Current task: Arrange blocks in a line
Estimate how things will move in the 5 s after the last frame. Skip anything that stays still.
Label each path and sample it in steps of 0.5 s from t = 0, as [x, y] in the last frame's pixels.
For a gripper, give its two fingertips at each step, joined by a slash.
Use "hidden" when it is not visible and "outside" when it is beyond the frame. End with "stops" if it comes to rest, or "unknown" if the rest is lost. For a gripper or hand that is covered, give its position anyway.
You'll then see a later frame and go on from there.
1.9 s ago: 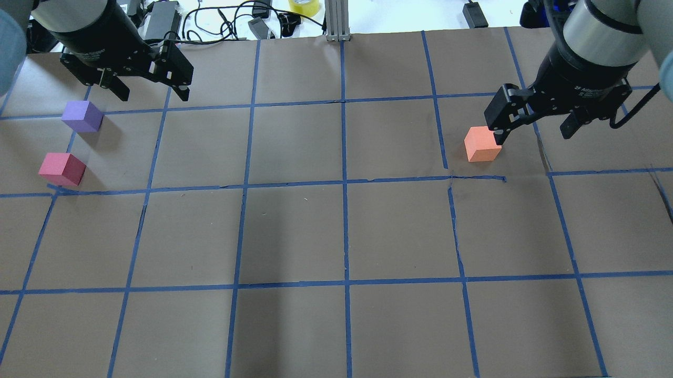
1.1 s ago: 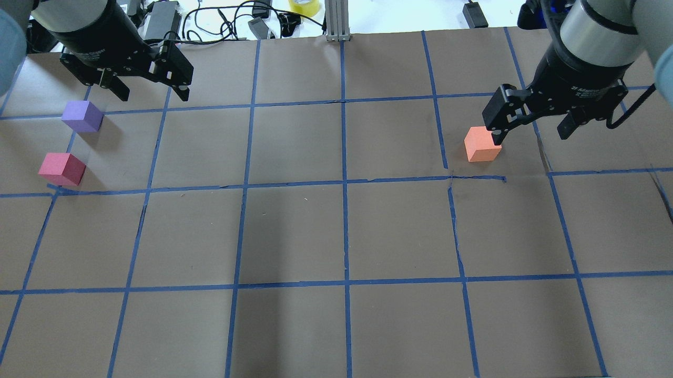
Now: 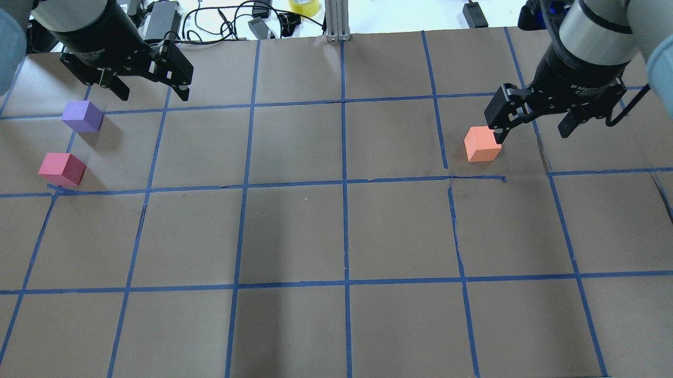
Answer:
orange block: [483, 144] [483, 144] [483, 144] [483, 144] [483, 144] [482, 144] [452, 127] [378, 129] [324, 138] [319, 140] [319, 141]
robot's right gripper: [499, 137]/[559, 132] [490, 120]/[541, 113] [488, 112]/[530, 103] [478, 120]/[515, 114] [470, 134]/[506, 131] [472, 138]/[497, 136] [434, 120]/[457, 120] [358, 122]/[381, 121] [315, 132]/[336, 131] [310, 132]/[331, 131] [306, 122]/[342, 120]

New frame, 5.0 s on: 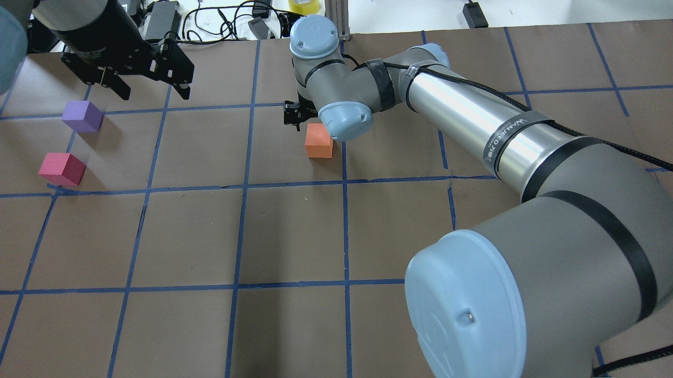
orange block: [319, 141] [319, 141] [319, 141] [319, 141] [319, 141] [319, 141] [319, 141] [319, 141] [318, 139] [293, 127] [233, 98]
robot's left gripper: [132, 96]/[187, 95] [145, 91]/[197, 90] [183, 89]/[229, 88] [238, 93]/[280, 92] [281, 105]/[319, 102] [296, 123]/[332, 121] [299, 131]/[334, 130] [300, 135]/[334, 133] [306, 136]/[329, 135] [304, 127]/[323, 126] [240, 93]/[259, 90]
robot's right gripper: [305, 122]/[341, 120] [350, 103]/[390, 98] [410, 91]/[456, 83] [442, 108]/[493, 102] [463, 123]/[519, 117] [472, 128]/[528, 124] [475, 125]/[532, 122] stops

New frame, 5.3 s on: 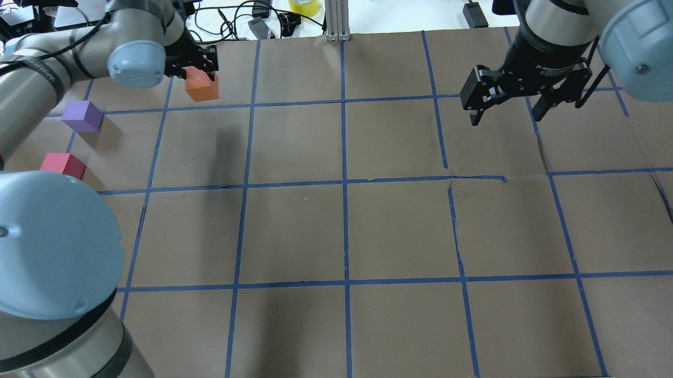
orange block: [201, 83] [125, 84] [74, 109] [72, 119] [70, 130] [70, 139] stops
robot's left gripper: [192, 80]/[212, 77] [112, 77]/[132, 76] [61, 103]/[81, 105] [50, 122]/[69, 123] [55, 130]/[73, 130] [61, 134]/[78, 134] [64, 136]/[81, 137] [65, 139]/[83, 139] [50, 134]/[83, 135] [13, 105]/[51, 107] outside/[4, 86]
robot's right gripper: [476, 121]/[533, 117] [477, 126]/[533, 122] [483, 116]/[540, 110] [474, 105]/[532, 105] [465, 87]/[522, 89] stops

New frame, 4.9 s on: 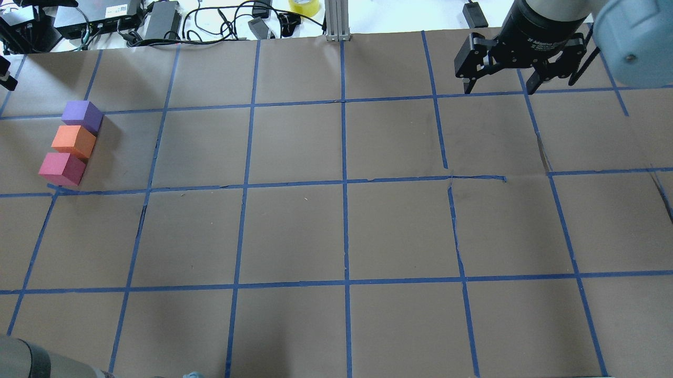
robot's left gripper: outside/[13, 87] outside/[9, 99] [46, 84]/[98, 81] [127, 78]/[182, 75] [155, 81]/[209, 79] [155, 81]/[209, 79] [154, 78]/[208, 77] [153, 78]/[208, 75] [152, 78]/[207, 77] [145, 75]/[200, 72] [144, 74]/[199, 72]

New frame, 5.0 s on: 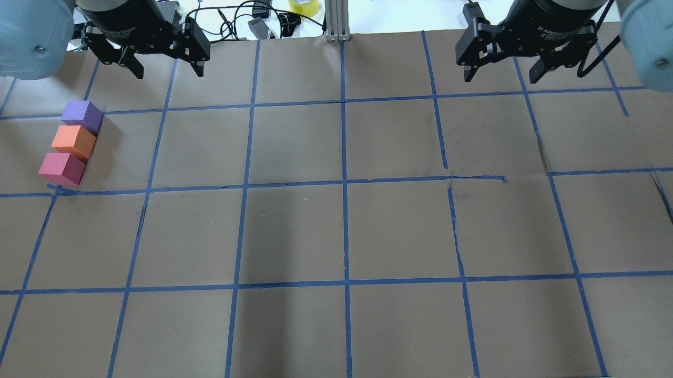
robot's right gripper: [469, 76]/[529, 78] [467, 81]/[526, 83] [467, 83]/[525, 85] stops

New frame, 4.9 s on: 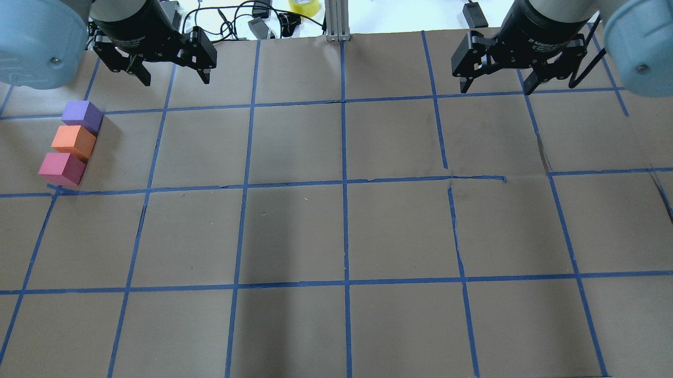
robot's right gripper: [465, 87]/[523, 89] [466, 88]/[524, 90] [466, 92]/[524, 94] [467, 101]/[525, 102] [473, 116]/[532, 117] [471, 118]/[530, 121] [466, 118]/[524, 119] [462, 114]/[519, 116] [458, 116]/[514, 118] stops

